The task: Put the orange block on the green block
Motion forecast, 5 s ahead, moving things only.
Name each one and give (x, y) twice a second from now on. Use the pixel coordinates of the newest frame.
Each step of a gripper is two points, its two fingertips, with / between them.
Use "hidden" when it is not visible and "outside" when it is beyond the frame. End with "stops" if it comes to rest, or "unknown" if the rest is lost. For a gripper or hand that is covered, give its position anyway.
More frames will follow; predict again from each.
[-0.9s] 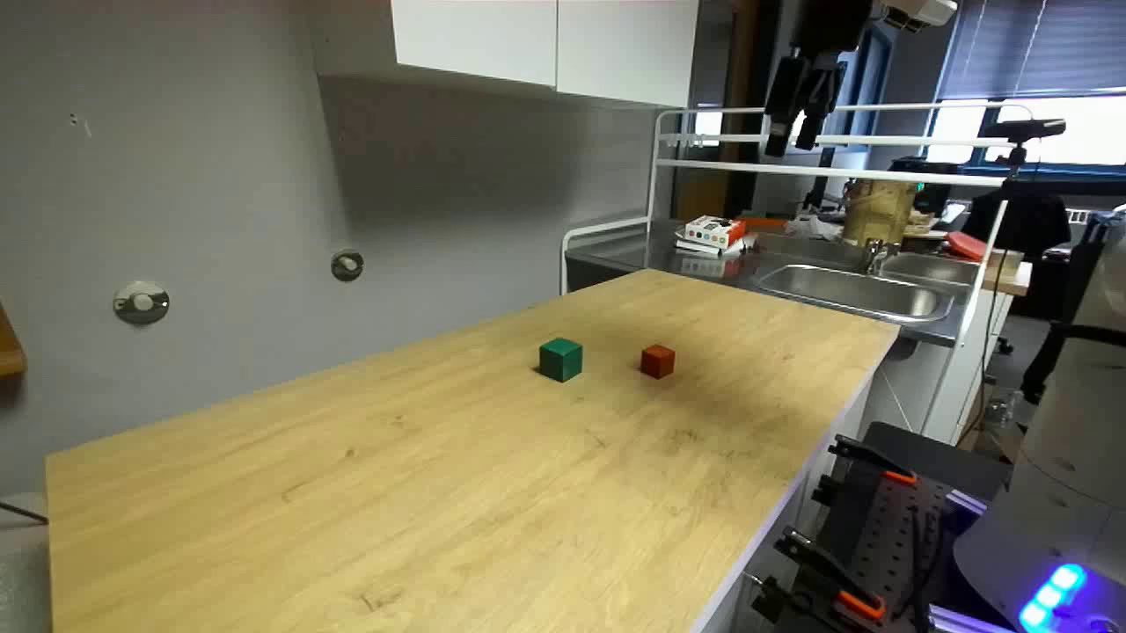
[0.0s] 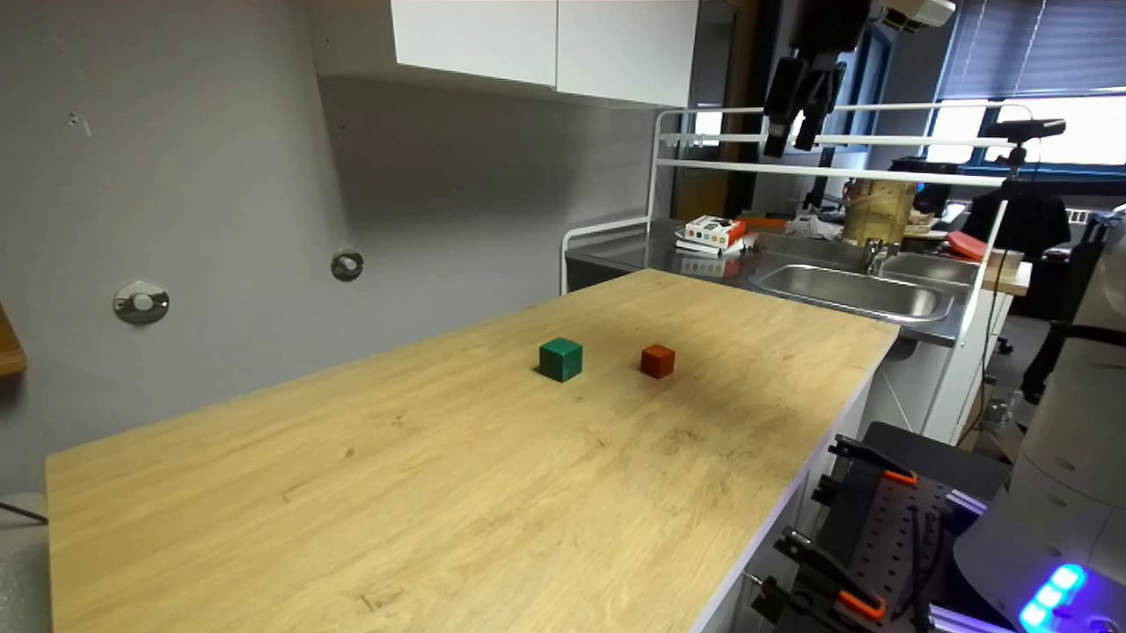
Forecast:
orange block: (656, 360) (656, 360) (656, 360) (656, 360) (656, 360) (656, 359) (652, 351) (630, 321) (601, 310) (576, 320) (566, 335)
gripper: (802, 149)/(774, 156) (764, 189)/(736, 197) (710, 259)/(681, 265) (693, 316)/(664, 323) (675, 341)/(647, 350) (667, 361)/(645, 369) (657, 352)/(644, 356) (633, 319)/(621, 325) (604, 309)/(594, 316) (577, 318)/(568, 326) (569, 333)/(561, 342)

